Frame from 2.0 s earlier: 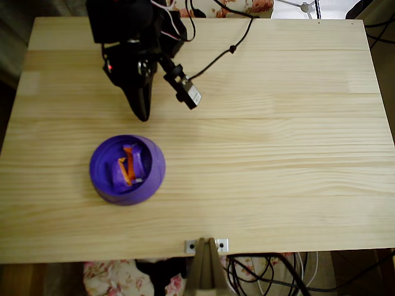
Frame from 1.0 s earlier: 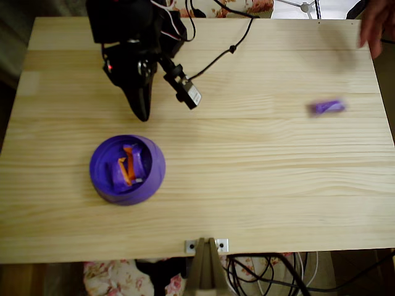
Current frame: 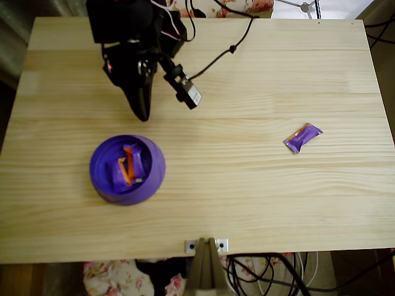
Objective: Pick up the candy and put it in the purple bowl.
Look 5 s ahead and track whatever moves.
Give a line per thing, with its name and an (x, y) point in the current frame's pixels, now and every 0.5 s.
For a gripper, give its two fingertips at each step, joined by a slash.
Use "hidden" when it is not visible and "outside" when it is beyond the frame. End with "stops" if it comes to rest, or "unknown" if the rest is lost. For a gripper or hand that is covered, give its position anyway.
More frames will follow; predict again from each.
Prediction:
gripper: (145, 121)/(145, 121) (146, 121)/(146, 121) (150, 120)/(150, 120) (163, 105)/(162, 106) (192, 90)/(193, 93) (221, 80)/(224, 81) (224, 96)/(234, 101) (264, 98)/(274, 102) (284, 116)/(298, 123) (287, 128)/(305, 138) (303, 128)/(321, 138)

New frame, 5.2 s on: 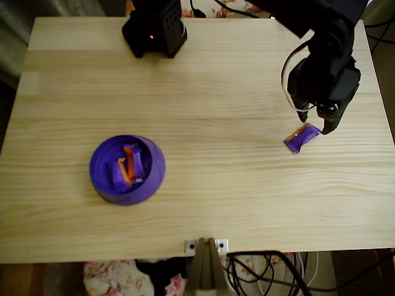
purple and orange wrapped candy: (303, 138) (303, 138) (302, 137) (299, 136) (294, 136) (278, 140) (272, 146) (268, 149) (268, 149) (270, 148) (274, 148)
gripper: (307, 124)/(323, 133) (311, 126)/(326, 136) (303, 131)/(317, 141) (298, 131)/(310, 140) (294, 132)/(304, 139) (284, 139)/(289, 143) (241, 150)/(248, 160) (282, 129)/(290, 138) (278, 144)/(287, 163) (255, 142)/(260, 156) (262, 144)/(266, 155)

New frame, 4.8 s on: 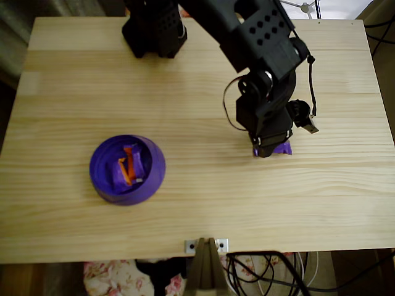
purple and orange wrapped candy: (272, 148) (276, 147) (276, 145) (276, 142) (278, 139) (279, 136) (279, 136) (279, 136) (279, 136) hidden hidden
gripper: (257, 143)/(261, 155) (268, 141)/(275, 156) (273, 136)/(279, 150) (275, 140)/(281, 155) (271, 141)/(273, 145) (259, 137)/(260, 140) (271, 130)/(283, 146) (283, 119)/(301, 132) (273, 131)/(291, 145) (274, 135)/(281, 141) (274, 135)/(276, 136)

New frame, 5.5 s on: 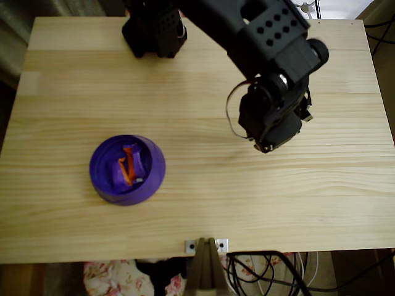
gripper: (253, 142)/(255, 144) (270, 122)/(284, 134) (270, 123)/(296, 136) (258, 122)/(279, 128) (263, 118)/(283, 123) (268, 121)/(291, 124) (263, 123)/(286, 126) (265, 128)/(288, 132) (262, 131)/(278, 134) (264, 131)/(275, 134) (254, 134)/(257, 135)

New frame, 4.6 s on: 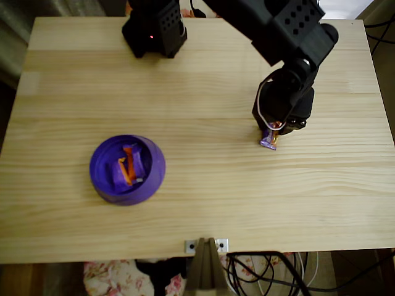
purple and orange wrapped candy: (272, 132) (263, 132) (260, 131) (258, 131) (255, 130) (251, 129) (238, 132) (214, 143) (137, 165) hidden (134, 172)
gripper: (264, 131)/(275, 134) (252, 135)/(253, 136) (255, 128)/(271, 135) (254, 125)/(273, 133) (245, 126)/(262, 134) (248, 129)/(250, 130) (237, 132)/(238, 133) (214, 146)/(215, 147) (162, 162)/(163, 163) (131, 170)/(132, 171) (129, 168)/(131, 172)

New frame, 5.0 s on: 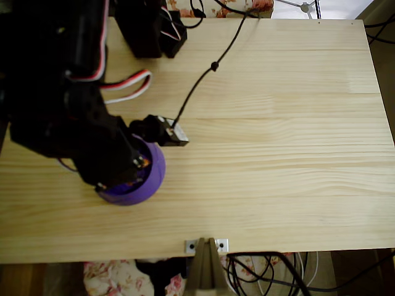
gripper: (129, 168)/(131, 172) (119, 169)/(124, 180) (99, 154)/(99, 154) (110, 126)/(110, 126) (120, 120)/(120, 120) (127, 120)/(127, 120) (127, 121)/(127, 121) (124, 120)/(124, 120) (132, 121)/(132, 121) stops

